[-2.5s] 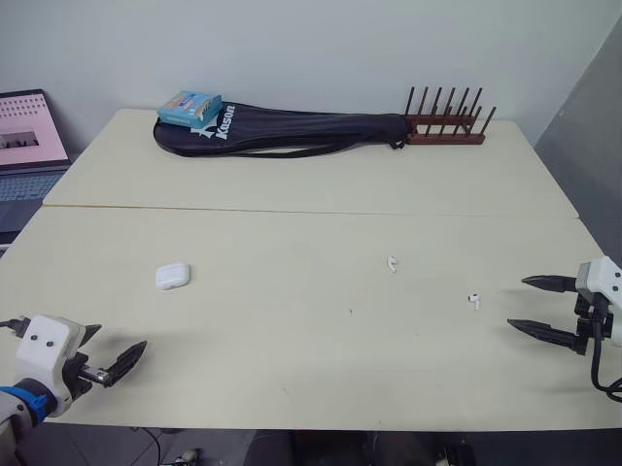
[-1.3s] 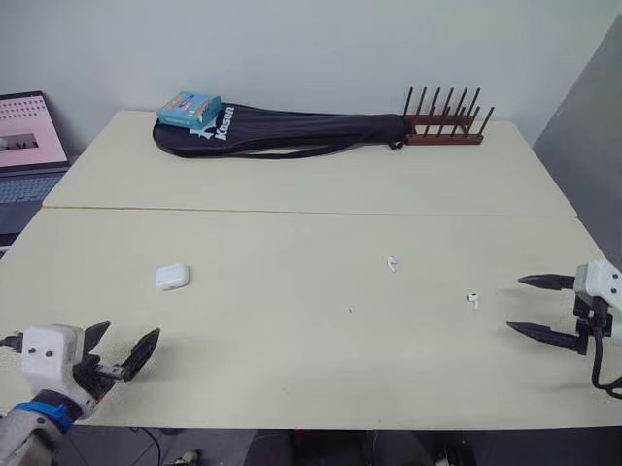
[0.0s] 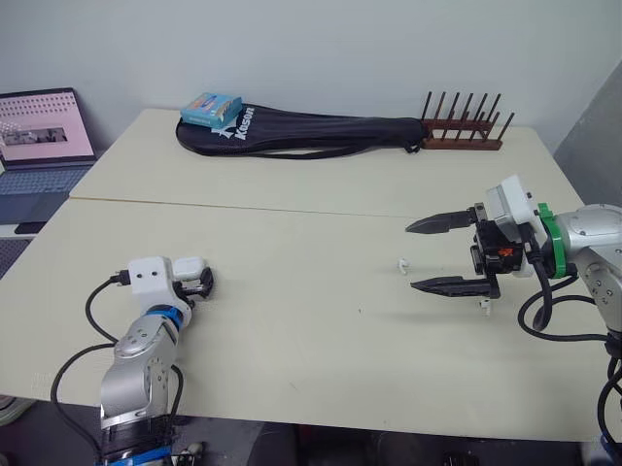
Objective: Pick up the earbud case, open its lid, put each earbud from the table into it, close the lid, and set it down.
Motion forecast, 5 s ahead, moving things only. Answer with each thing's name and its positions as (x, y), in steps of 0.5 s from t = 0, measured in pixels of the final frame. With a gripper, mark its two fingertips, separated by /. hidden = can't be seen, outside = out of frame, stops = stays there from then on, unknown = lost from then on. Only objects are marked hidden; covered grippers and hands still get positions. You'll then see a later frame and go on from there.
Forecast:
white earbud case: (188, 269) (239, 279) (301, 290) (367, 298) (372, 297) (371, 297) (372, 297) (374, 298) (374, 299) (378, 299) (386, 305)
left gripper: (167, 269)/(208, 269) (222, 274)/(257, 284) (289, 278)/(315, 301) (365, 278)/(379, 317) (371, 277)/(377, 318) (370, 277)/(378, 319) (371, 277)/(378, 320) (373, 277)/(379, 322) (373, 278)/(379, 323) (357, 283)/(367, 328) (349, 286)/(360, 332)
right gripper: (405, 230)/(410, 284) (411, 245)/(412, 296) (407, 269)/(404, 312) (379, 308)/(366, 335) (367, 300)/(354, 320) (367, 305)/(361, 316) (367, 305)/(360, 316) (369, 305)/(360, 320) (368, 306)/(360, 318) (372, 305)/(365, 316) (383, 304)/(377, 322)

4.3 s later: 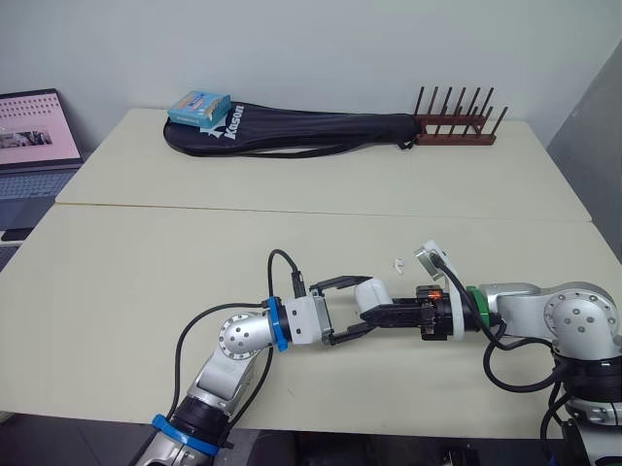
white earbud case: (374, 299) (383, 299) (390, 313) (386, 313) (383, 312) (367, 305) (367, 310) (368, 316) (342, 283) (296, 259) (276, 258)
left gripper: (373, 278)/(380, 323) (339, 288)/(352, 333) (361, 282)/(370, 330) (371, 294)/(377, 325) (377, 302)/(382, 323) (366, 302)/(372, 316) (363, 306)/(370, 321) (363, 313)/(370, 330) (336, 286)/(345, 298) (292, 265)/(304, 271) (274, 263)/(286, 269)
right gripper: (367, 306)/(360, 316) (377, 304)/(371, 317) (389, 305)/(384, 328) (386, 304)/(381, 328) (381, 300)/(378, 327) (388, 280)/(391, 324) (378, 275)/(381, 323) (373, 269)/(374, 315) (403, 255)/(398, 301) (498, 283)/(476, 322) (512, 284)/(485, 322)

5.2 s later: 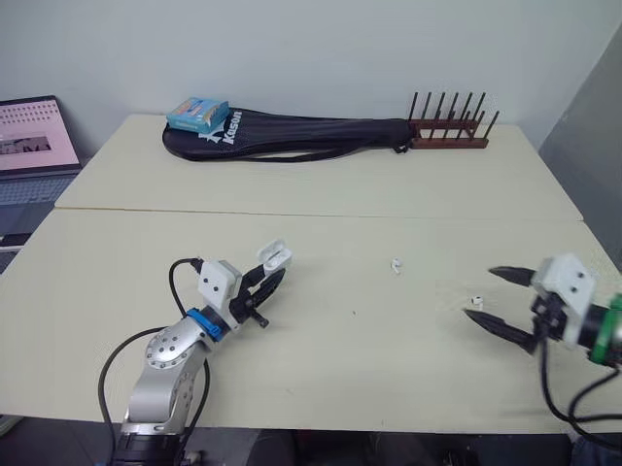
white earbud case: (275, 257) (284, 258) (285, 258) (290, 265) (294, 276) (295, 280) (299, 281) (302, 282) (304, 279) (314, 269) (327, 255)
white earbud: (396, 266) (398, 265) (398, 265) (426, 311) (470, 351) (484, 358) (484, 361) (484, 361) (476, 352) (423, 298) (347, 238)
left gripper: (273, 263)/(286, 269) (282, 263)/(294, 270) (283, 263)/(295, 269) (288, 271)/(300, 277) (291, 282)/(303, 288) (292, 285)/(304, 292) (295, 287)/(309, 293) (298, 287)/(312, 294) (300, 285)/(314, 292) (310, 274)/(324, 281) (324, 260)/(337, 269)
right gripper: (488, 270)/(464, 310) (418, 255)/(385, 275) (405, 259)/(386, 269) (422, 306)/(419, 317) (459, 347)/(464, 360) (463, 344)/(478, 372) (469, 331)/(486, 372) (475, 334)/(483, 370) (469, 341)/(470, 360) (419, 291)/(417, 304) (346, 231)/(340, 242)

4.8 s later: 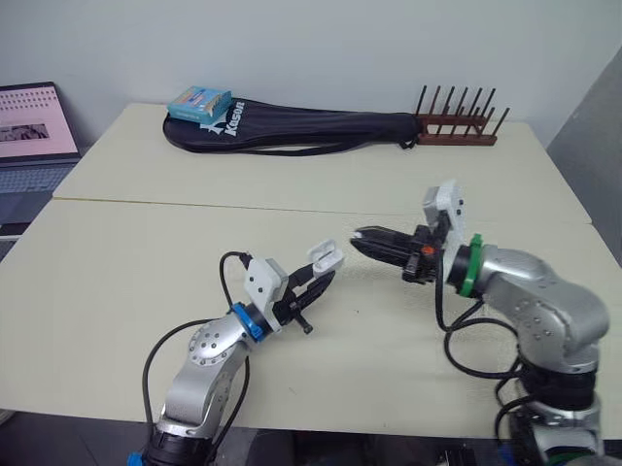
white earbud: (357, 236) (332, 241) (327, 246) (327, 251) (328, 255) (322, 254) (321, 256) (322, 258) (323, 261) (322, 265) (322, 269)
white earbud: (481, 304) (481, 304) (481, 304) (481, 304) hidden (480, 303) (480, 303) (482, 303) (486, 312) (495, 332) (503, 352)
right gripper: (356, 230)/(350, 241) (332, 233)/(325, 243) (332, 235)/(315, 250) (337, 236)/(310, 258) (355, 235)/(322, 265) (503, 280)/(471, 314) (526, 294)/(490, 317) (503, 296)/(475, 307) (488, 305)/(471, 312) (490, 326)/(483, 336) (491, 347)/(495, 360)

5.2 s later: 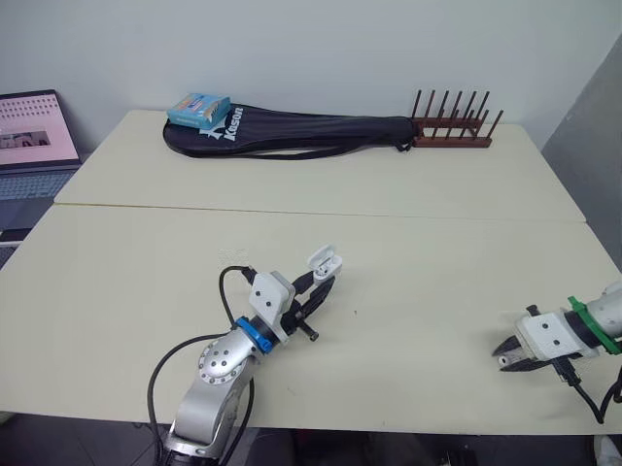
white earbud case: (325, 264) (329, 265) (333, 266) (333, 265) (336, 261) (343, 251) (345, 249) (345, 251) (354, 256) (386, 291) (388, 300)
white earbud: (322, 271) (326, 272) (330, 273) (330, 272) (332, 268) (340, 258) (342, 256) (342, 258) (349, 262) (374, 288) hidden
white earbud: (506, 360) (509, 362) (506, 359) (486, 337) (420, 284) (364, 236) (354, 239) (354, 247) (363, 255) (390, 285) hidden
left gripper: (322, 270)/(335, 277) (326, 271)/(340, 278) (330, 271)/(343, 278) (330, 270)/(343, 277) (332, 266)/(346, 273) (340, 256)/(354, 264) (342, 254)/(356, 262) (342, 256)/(356, 264) (349, 263)/(363, 271) (378, 294)/(390, 308) (383, 298)/(392, 311)
right gripper: (492, 355)/(500, 370) (498, 344)/(504, 373) (500, 333)/(504, 371) (482, 325)/(484, 349) (418, 278)/(416, 292) (363, 226)/(357, 237) (354, 229)/(347, 241) (355, 237)/(348, 251) (407, 222)/(391, 249) (413, 247)/(410, 261) (397, 287)/(396, 292)

